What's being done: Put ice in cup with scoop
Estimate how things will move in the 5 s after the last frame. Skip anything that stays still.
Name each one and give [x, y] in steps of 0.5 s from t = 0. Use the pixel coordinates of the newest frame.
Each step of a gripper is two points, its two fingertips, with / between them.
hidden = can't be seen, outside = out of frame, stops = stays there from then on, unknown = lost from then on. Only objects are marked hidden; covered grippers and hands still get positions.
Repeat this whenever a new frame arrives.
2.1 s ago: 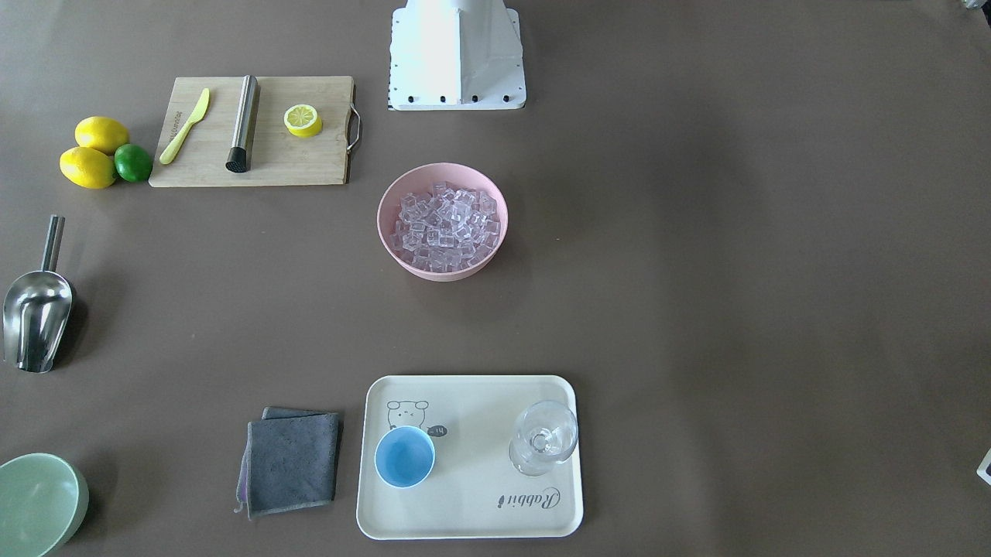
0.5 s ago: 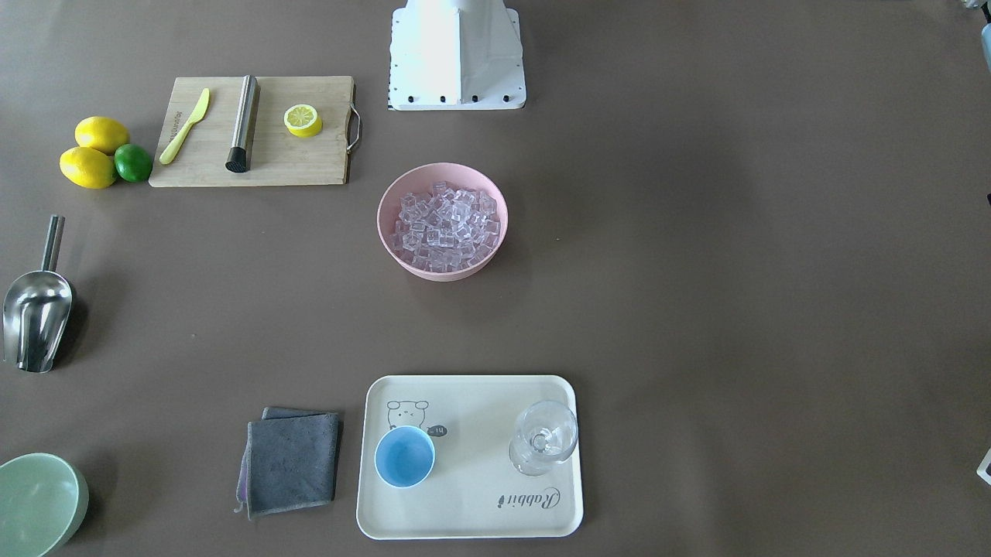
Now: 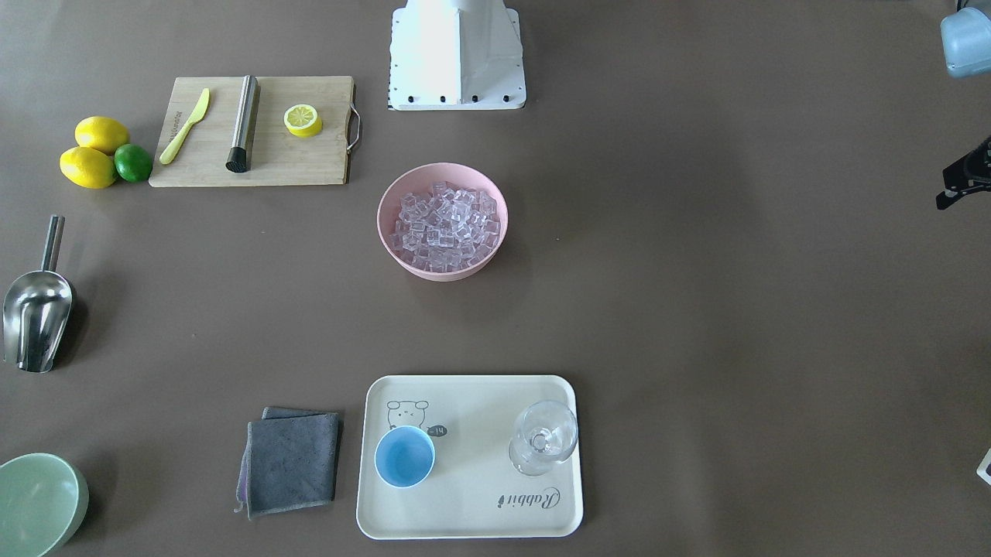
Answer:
metal ice scoop: [39, 306] [39, 306] [39, 306] [39, 306] [39, 306] [39, 306] [37, 306] [28, 305] [19, 303] [17, 308] [73, 274]
robot's left gripper: outside/[944, 205] [901, 213]/[839, 189] [711, 234]/[669, 191] [616, 244]/[591, 196] [572, 249]/[560, 201] [540, 254]/[536, 208] [528, 266]/[524, 219] [520, 272]/[514, 225] stops
robot's right gripper: outside outside outside [19, 273]/outside [48, 254]/outside [81, 242]/[28, 247] [95, 241]/[42, 245] [78, 242]/[64, 243] [59, 236]/[45, 236] [38, 237]/[22, 240] [41, 256]/[25, 264]

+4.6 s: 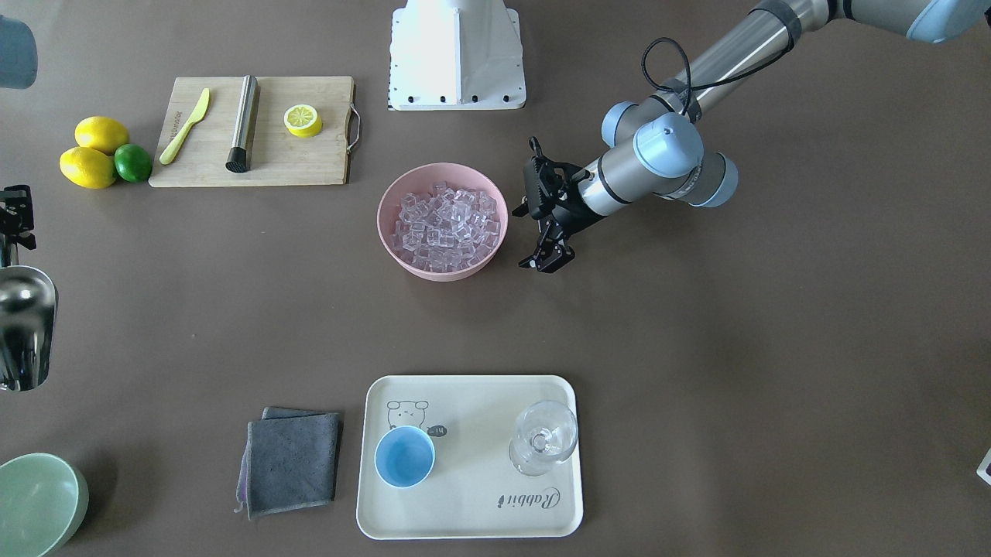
metal ice scoop: [17, 309] [89, 264] [161, 218] [230, 177] [274, 181] [317, 186] [332, 191] [346, 197] [360, 203] [369, 211] [378, 219]
robot's left gripper: [519, 268]/[513, 221] [518, 268]/[512, 221] [507, 267]/[500, 220] stops
robot's right gripper: [36, 241]/[19, 245] [49, 259]/[34, 269] [86, 239]/[78, 252] [144, 178]/[142, 191] [196, 165]/[196, 180] [237, 175]/[238, 190] [267, 171]/[268, 185] [283, 175]/[283, 189] [291, 183]/[291, 196] [303, 192]/[302, 205] [308, 206]/[306, 218]

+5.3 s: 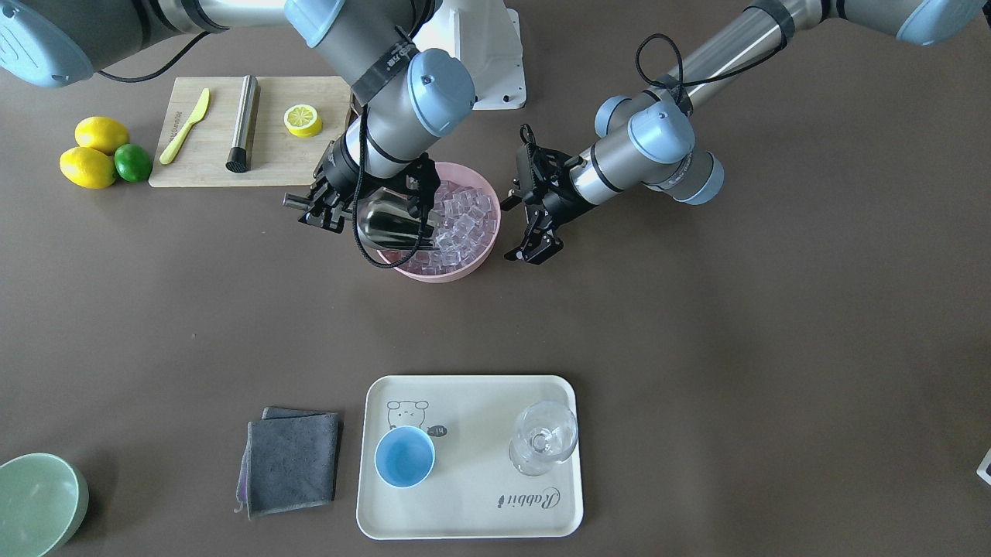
metal ice scoop: [382, 223] [382, 224] [402, 229] [408, 231] [412, 233] [415, 233] [418, 233] [396, 237] [340, 249] [284, 262] [269, 288]
small portion of clear ice cubes: [451, 232] [449, 235] [463, 239] [466, 241] [467, 242] [468, 241] [469, 238] [440, 241] [370, 251] [300, 261] [276, 286]
robot's left gripper: [504, 261]/[498, 215] [505, 261]/[499, 215] [506, 263]/[500, 217] [507, 263]/[500, 217] [508, 265]/[501, 219] [509, 265]/[501, 219] [509, 265]/[502, 219] [510, 266]/[502, 220] [526, 271]/[516, 224] [569, 262]/[552, 215] [676, 283]/[639, 240]
robot's right gripper: [302, 206]/[300, 218] [310, 212]/[307, 223] [333, 222]/[331, 233] [337, 225]/[334, 235] [347, 231]/[344, 241] [360, 235]/[357, 245] [350, 229]/[347, 238] [333, 201]/[329, 211] [272, 195]/[265, 206] [233, 220]/[223, 231] [240, 237]/[227, 247]

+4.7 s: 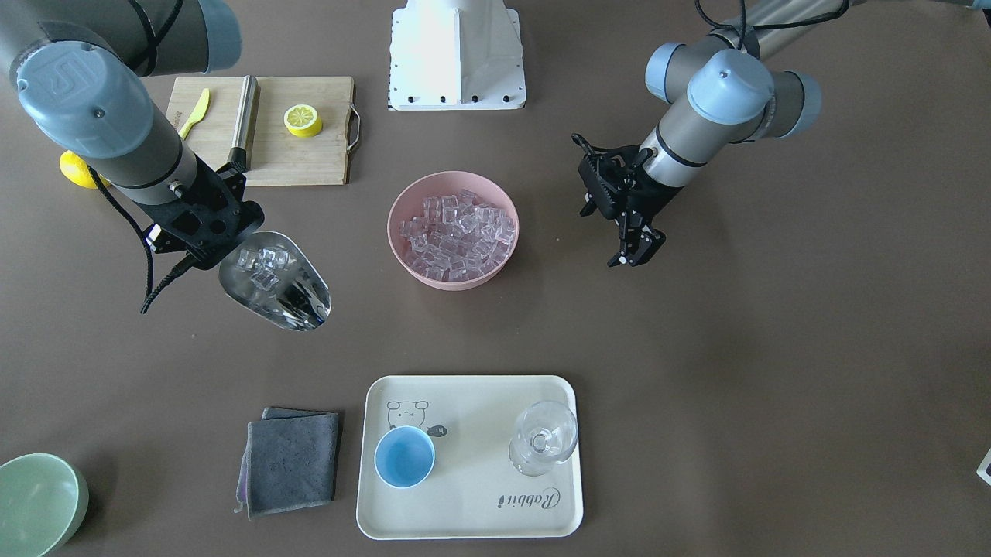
metal ice scoop: [257, 268] [281, 306] [305, 342] [330, 375] [339, 384] [342, 388] [341, 394] [342, 398] [343, 402] [330, 395] [287, 359]
small portion of clear ice cubes: [266, 266] [285, 305] hidden hidden hidden hidden hidden hidden hidden [416, 460] [413, 463]
robot's left gripper: [609, 266]/[584, 220] [741, 292]/[695, 252] [864, 280]/[807, 250] [989, 234]/[927, 220] outside stops
robot's right gripper: [229, 226]/[218, 236] [255, 247]/[242, 256] [274, 278]/[259, 287] [276, 282]/[260, 292] [282, 290]/[267, 301] [283, 299]/[269, 309] [280, 304]/[266, 315] [284, 300]/[270, 311] [286, 297]/[273, 308] [282, 299]/[269, 310] [226, 273]/[211, 283]

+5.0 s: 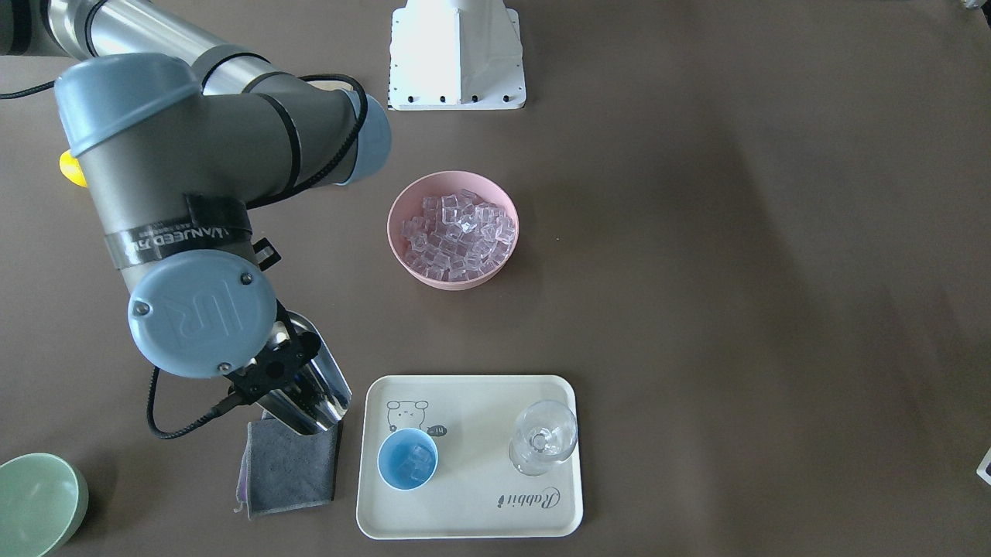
metal ice scoop: [286, 359] [173, 308] [60, 257] [10, 247] [0, 262] [1, 277] [3, 290] [11, 295] [18, 300] stops
robot's right gripper: [225, 273]/[210, 283] [114, 215]/[96, 223] [55, 172]/[35, 175] [33, 178]/[15, 179] [36, 205]/[22, 204] [49, 236]/[37, 236] [66, 240]/[54, 240] [69, 238]/[58, 237] [73, 239]/[60, 238] [78, 247]/[35, 245] outside

